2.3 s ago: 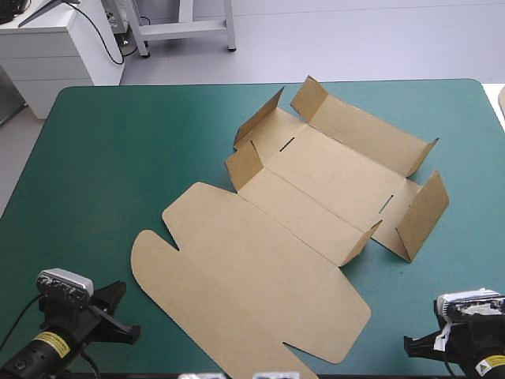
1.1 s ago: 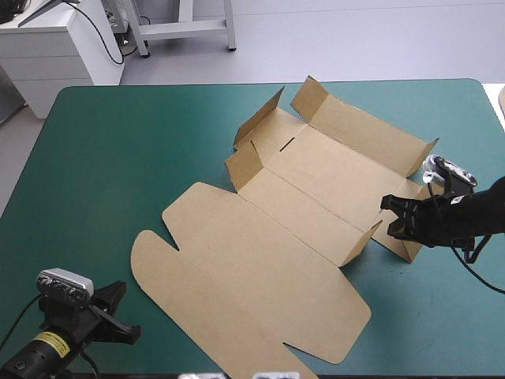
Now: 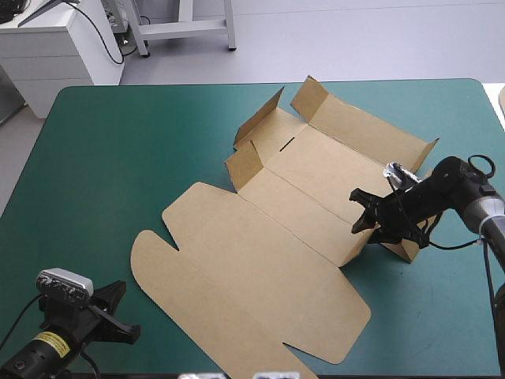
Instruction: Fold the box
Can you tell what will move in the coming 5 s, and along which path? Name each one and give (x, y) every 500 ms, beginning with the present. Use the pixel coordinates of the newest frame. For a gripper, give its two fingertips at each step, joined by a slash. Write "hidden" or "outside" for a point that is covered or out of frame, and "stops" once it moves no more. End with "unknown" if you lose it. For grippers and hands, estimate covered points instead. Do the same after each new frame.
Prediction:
brown cardboard box: (289, 234) (279, 229) (330, 229) (321, 236) (267, 248) (266, 259) (265, 269) stops
left gripper: (119, 282)/(125, 285) (119, 281)/(125, 284) (119, 281)/(125, 284) (119, 281)/(125, 284) (119, 281)/(125, 284) (119, 281)/(125, 284) (119, 281)/(125, 284) (119, 274)/(125, 277) (118, 266)/(123, 270) (107, 254)/(111, 259) (91, 241)/(93, 248)
right gripper: (353, 231)/(368, 242) (362, 227)/(368, 228) (400, 190)/(406, 190) (352, 168)/(355, 164) (289, 172)/(290, 165) (289, 168)/(293, 159) (289, 164)/(296, 152) (349, 178)/(356, 169) (420, 195)/(426, 190) (441, 201)/(446, 197) (436, 201)/(441, 197)

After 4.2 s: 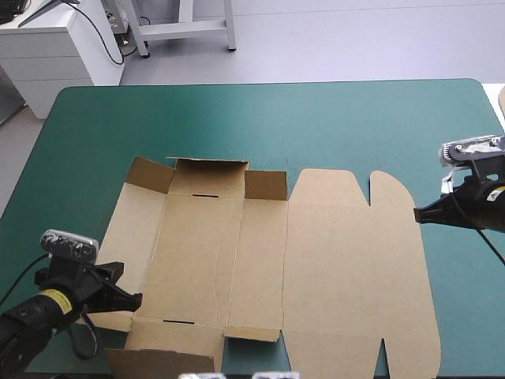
brown cardboard box: (265, 270) (265, 270) (265, 270) (265, 270) (265, 270) (265, 270) (267, 270) (281, 257) (276, 245) (299, 250) (311, 252)
left gripper: (118, 263)/(123, 267) (101, 250)/(105, 255) (85, 237)/(87, 244) (78, 232)/(76, 240) (100, 255)/(94, 262) (127, 273)/(116, 278) (129, 274)/(124, 279) (156, 191)/(152, 188) (204, 153)/(203, 146) (252, 160)/(251, 146) (273, 165)/(273, 148)
right gripper: (444, 201)/(449, 197) (439, 201)/(444, 197) (435, 201)/(439, 197) (430, 202)/(435, 198) (427, 203)/(432, 199) (425, 204)/(429, 200) (425, 204)/(430, 200) (425, 206)/(429, 202) (425, 206)/(429, 202) (425, 181)/(429, 177) (420, 159)/(424, 155)

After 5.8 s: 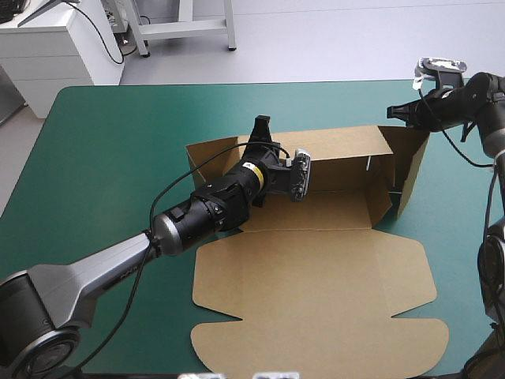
brown cardboard box: (312, 251) (313, 251) (313, 251) (312, 251) (313, 251) (314, 248) (314, 245) (311, 243) (311, 244) (309, 244) (304, 244)
left gripper: (276, 168)/(276, 152) (276, 169)/(276, 154) (276, 170)/(276, 154) (276, 170)/(276, 154) (276, 170)/(276, 154) (275, 169)/(275, 154) (273, 169)/(272, 153) (275, 179)/(273, 154) (296, 203)/(293, 163) (279, 199)/(274, 170) (181, 165)/(181, 152)
right gripper: (407, 126)/(410, 122) (395, 136)/(397, 132) (384, 160)/(385, 155) (382, 187)/(386, 177) (384, 201)/(390, 183) (373, 194)/(382, 179) (362, 181)/(375, 174) (361, 171)/(369, 170) (362, 171)/(369, 170) (361, 171)/(368, 169) (354, 167)/(360, 166)

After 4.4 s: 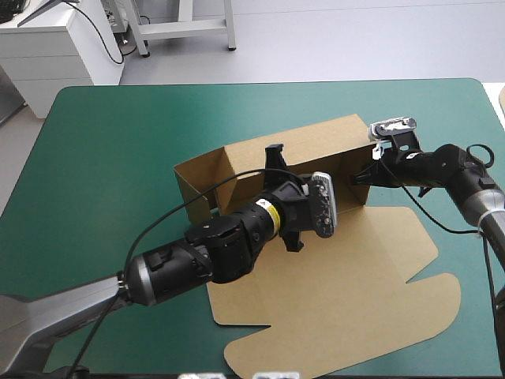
brown cardboard box: (310, 244) (305, 244) (301, 245) (294, 236) (293, 234) (299, 239) (294, 219) (278, 194) (270, 192) (266, 198) (263, 204)
left gripper: (301, 207)/(295, 174) (202, 172)/(202, 156) (104, 138)/(109, 138) (86, 138)/(92, 141) (88, 142)/(93, 145) (89, 143)/(95, 147) (101, 133)/(105, 139) (129, 123)/(130, 130) (152, 126)/(152, 132) (168, 134)/(168, 141) (184, 142)/(184, 149)
right gripper: (363, 171)/(369, 170) (356, 168)/(362, 167) (349, 164)/(355, 163) (345, 142)/(358, 142) (344, 149)/(358, 147) (341, 160)/(352, 158) (347, 142)/(354, 141) (344, 113)/(351, 112) (334, 106)/(341, 105) (324, 110)/(332, 110) (315, 115)/(322, 114)

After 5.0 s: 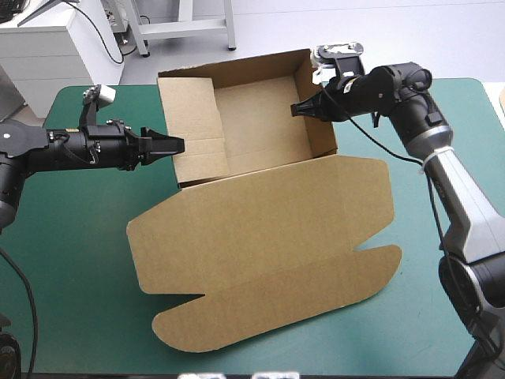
brown cardboard box: (263, 204) (263, 213) (263, 222) (264, 248) (265, 258) (265, 258) (265, 258) (265, 258) (290, 245) (332, 223) (433, 228)
left gripper: (184, 142)/(184, 149) (179, 152)/(182, 156) (174, 162)/(181, 162) (186, 177)/(194, 176) (193, 184)/(202, 184) (196, 185)/(207, 185) (172, 153)/(188, 156) (143, 114)/(164, 119) (124, 192)/(131, 196) (110, 315)/(116, 318) (107, 314)/(113, 318)
right gripper: (315, 115)/(322, 114) (313, 126)/(320, 126) (311, 138)/(318, 137) (318, 166)/(325, 165) (319, 179)/(327, 179) (316, 179)/(328, 177) (314, 174)/(329, 172) (313, 168)/(329, 165) (344, 169)/(354, 168) (392, 158)/(399, 158) (489, 175)/(490, 176)

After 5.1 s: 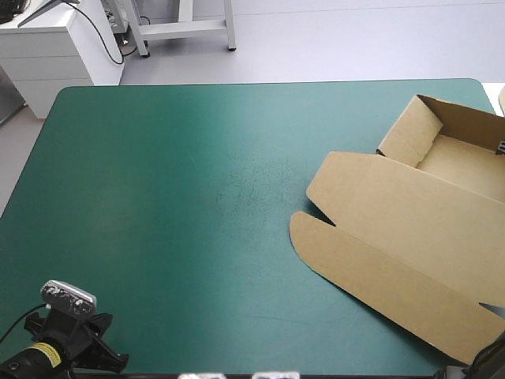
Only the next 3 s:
right gripper: (503, 178)/(503, 179) (503, 175)/(503, 178) (503, 173)/(503, 176) (491, 190)/(493, 193) (440, 266)/(446, 262) (432, 288)/(438, 284) (424, 310)/(429, 306)

